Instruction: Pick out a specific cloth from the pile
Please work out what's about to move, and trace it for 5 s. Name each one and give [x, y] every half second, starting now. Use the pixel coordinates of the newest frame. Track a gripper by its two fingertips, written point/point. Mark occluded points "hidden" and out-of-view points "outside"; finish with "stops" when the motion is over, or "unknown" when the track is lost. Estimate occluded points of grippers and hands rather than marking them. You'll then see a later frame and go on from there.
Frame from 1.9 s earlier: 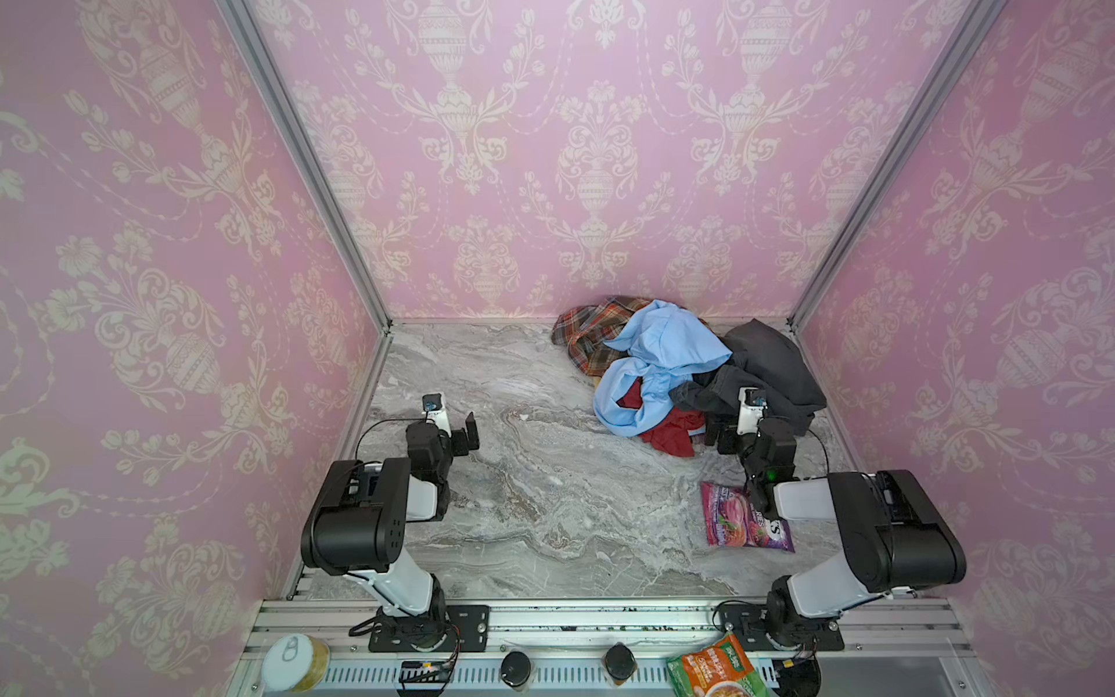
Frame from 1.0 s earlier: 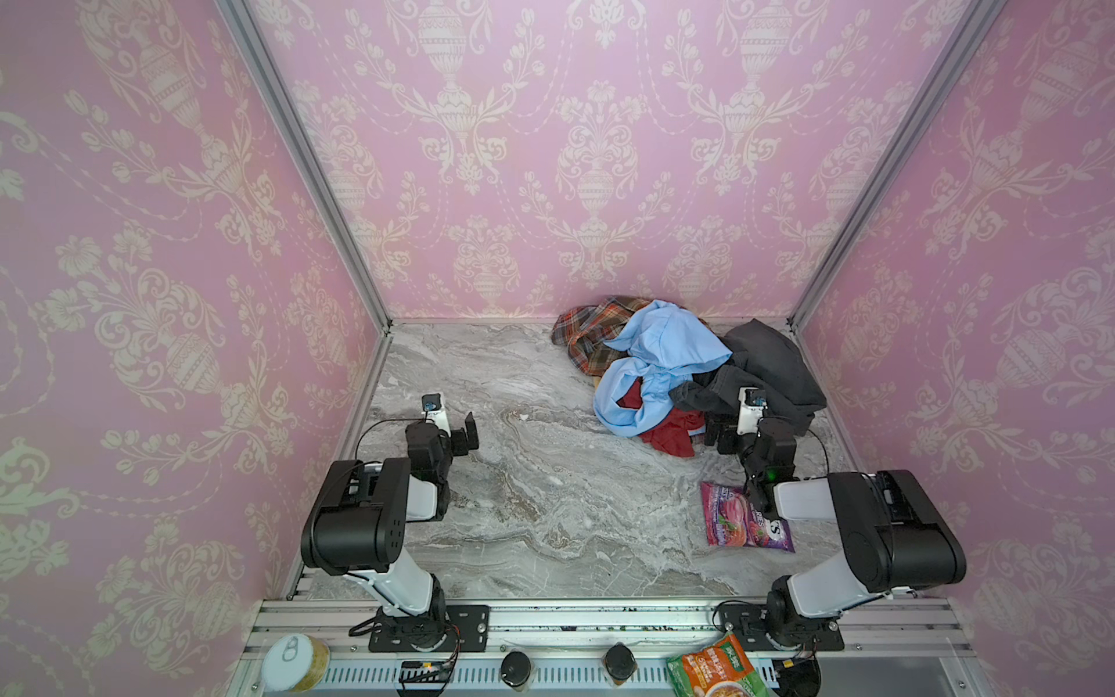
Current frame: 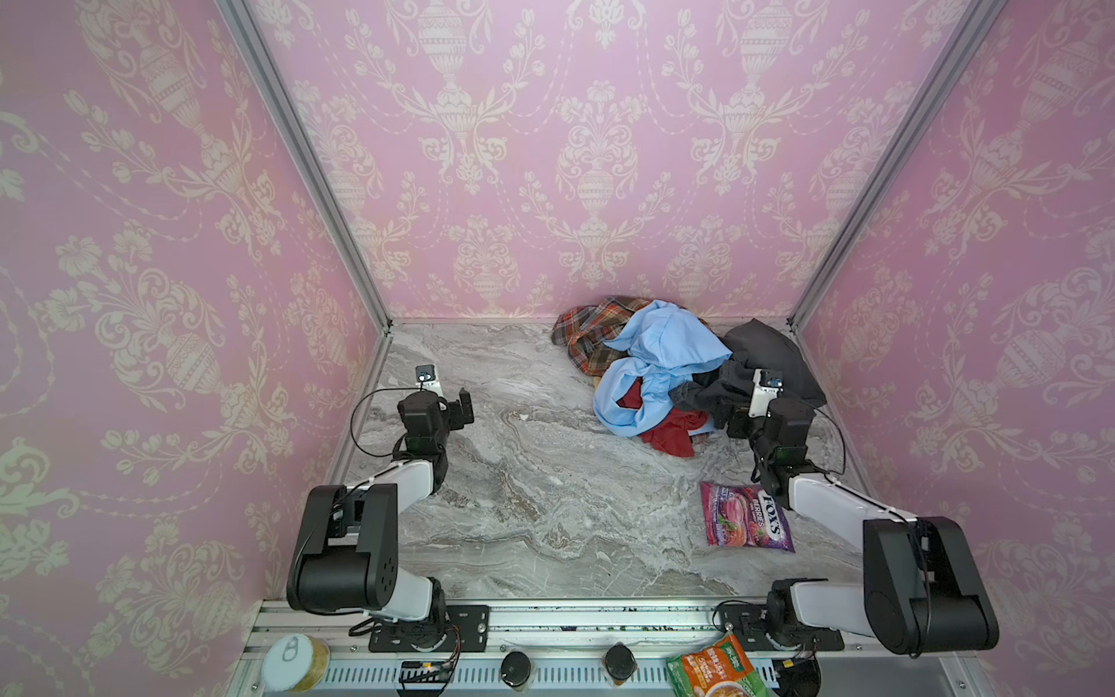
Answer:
plaid shirt: [603, 331] [603, 331] [603, 331] [603, 331] [603, 331] [606, 329] [608, 319] [610, 296] [610, 285] [601, 279] [598, 276]
dark grey cloth: [760, 376] [758, 378] [755, 394] [753, 403] stops
robot's left gripper: [421, 398]/[464, 393] [453, 385]/[496, 377] [497, 399]/[538, 393] [525, 387]/[565, 385] [558, 340]/[593, 348] [585, 324]/[588, 325] [596, 306]/[598, 306] [615, 242]/[617, 242] [618, 234]/[619, 234] [616, 205]/[618, 205] [604, 225]/[607, 225]
robot's right gripper: [720, 393]/[763, 395] [719, 387]/[761, 402] [682, 388]/[726, 395] [665, 371]/[709, 373] [659, 366]/[703, 365] [664, 369]/[708, 365] [666, 370]/[712, 365] [650, 340]/[694, 329] [635, 291]/[675, 274] [623, 280]/[659, 261] [630, 245]/[631, 244]

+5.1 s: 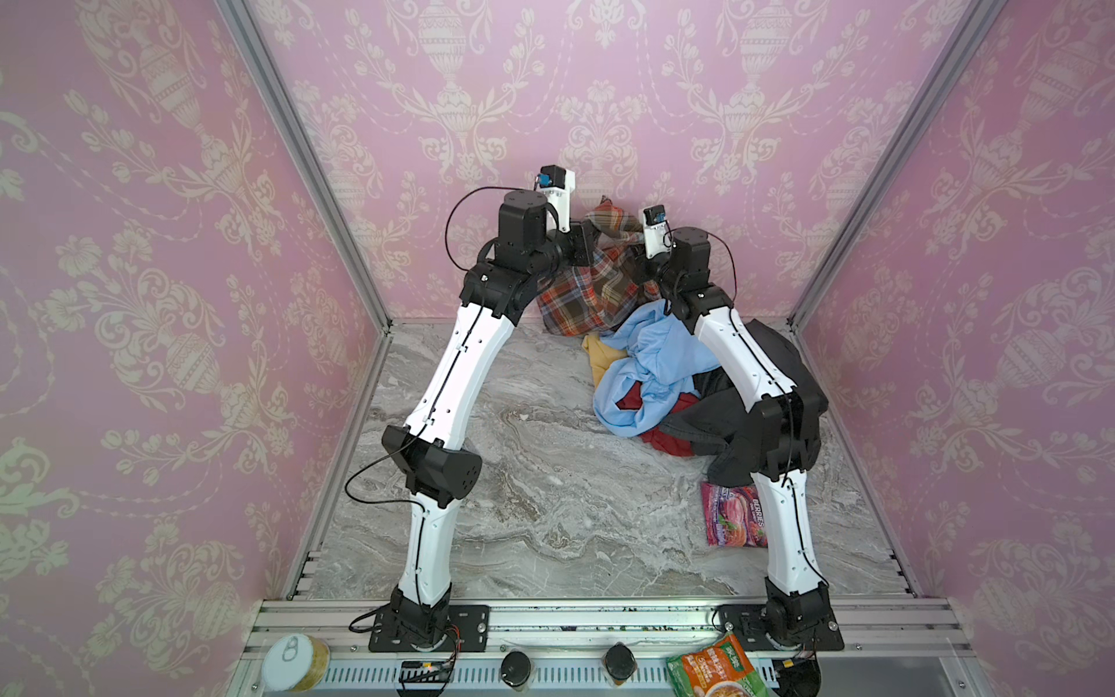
plaid shirt: [598, 275] [606, 268] [577, 288] [582, 296] [605, 289] [632, 274] [636, 276] [625, 263] [595, 227] [541, 207] [439, 229]
light blue cloth: [653, 362] [652, 364] [639, 378] [639, 378] [643, 375] [641, 373] [639, 371] [635, 371] [621, 370] stops
yellow cloth: [606, 357] [605, 355] [605, 368] hidden hidden [602, 369] [601, 366] [601, 364] hidden [618, 326] [621, 324]
robot's left gripper: [596, 228]/[598, 228] [547, 291]/[578, 290] [527, 329]/[562, 330] [570, 307]/[602, 313] [614, 279]/[639, 283] [630, 262]/[632, 263] [628, 228]/[631, 228] [603, 216]/[606, 216] [573, 169]/[575, 169] [523, 143]/[526, 142] [404, 153]/[407, 151]
robot's right gripper: [633, 237]/[634, 237] [635, 185]/[636, 185] [574, 205]/[575, 205] [575, 211]/[576, 211] [583, 217]/[584, 217] [653, 225]/[654, 225] [663, 286]/[693, 290] [662, 312]/[698, 310] [658, 319]/[694, 312] [660, 317]/[696, 309] [646, 324]/[681, 313]

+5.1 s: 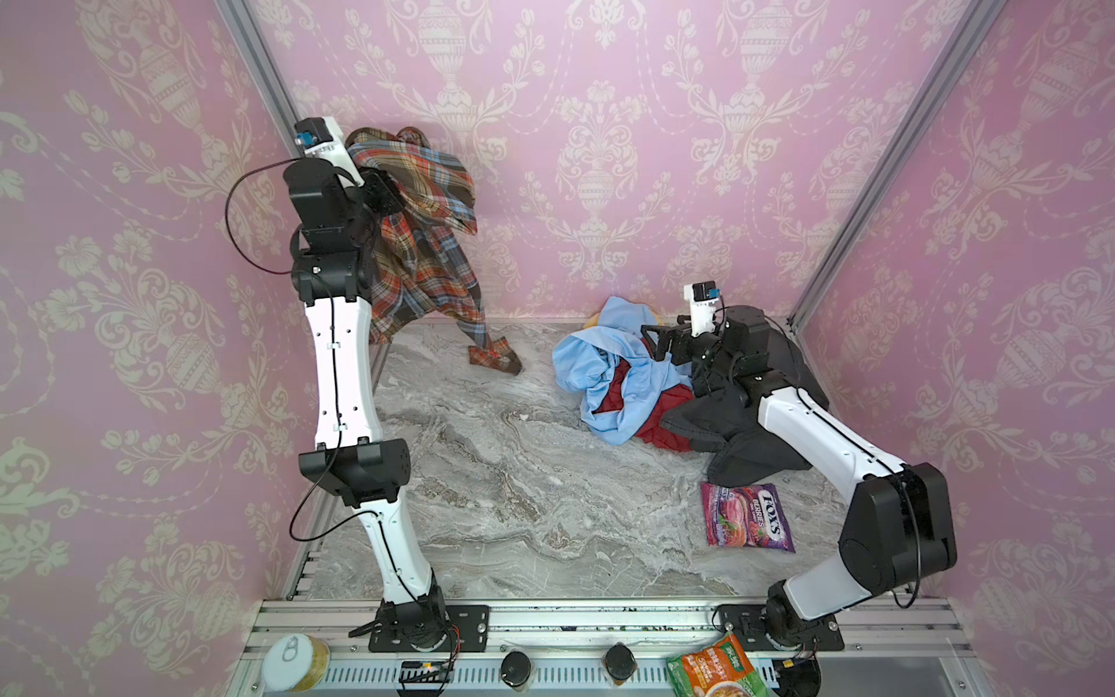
plaid shirt: [416, 235] [392, 305] [449, 312] [449, 348] [476, 387] [480, 394] [465, 392] [437, 388] [431, 379] stops
robot's left gripper: [382, 164]/[385, 162] [354, 228]/[357, 227] [429, 250]/[431, 248] [417, 290]/[419, 288] [452, 353]/[455, 352] [478, 377]/[481, 376] [450, 379]/[452, 378] [414, 382]/[416, 380] [397, 381]/[416, 364] [399, 353]/[436, 335] [416, 354]/[455, 342]
robot's right gripper: [642, 326]/[677, 314] [630, 331]/[663, 318] [631, 340]/[664, 328] [634, 347]/[668, 335] [635, 362]/[668, 351] [639, 363]/[673, 352] [645, 363]/[679, 355] [647, 364]/[683, 357] [648, 367]/[684, 359] [648, 364]/[685, 355] [653, 365]/[692, 354]

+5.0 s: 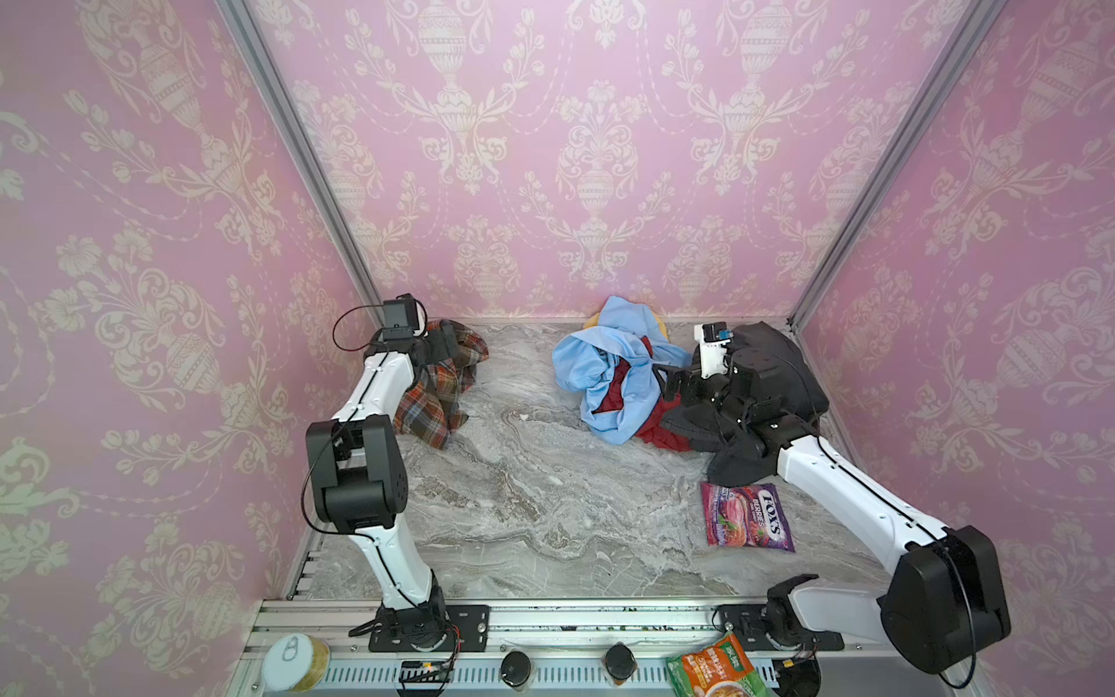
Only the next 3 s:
robot's left gripper: [414, 353]/[453, 341] [412, 363]/[454, 354] [405, 418]/[446, 404] [412, 429]/[453, 417] [423, 429]/[465, 421] stops
robot's right gripper: [653, 364]/[691, 354] [686, 386]/[730, 376] [706, 411]/[749, 406] stops

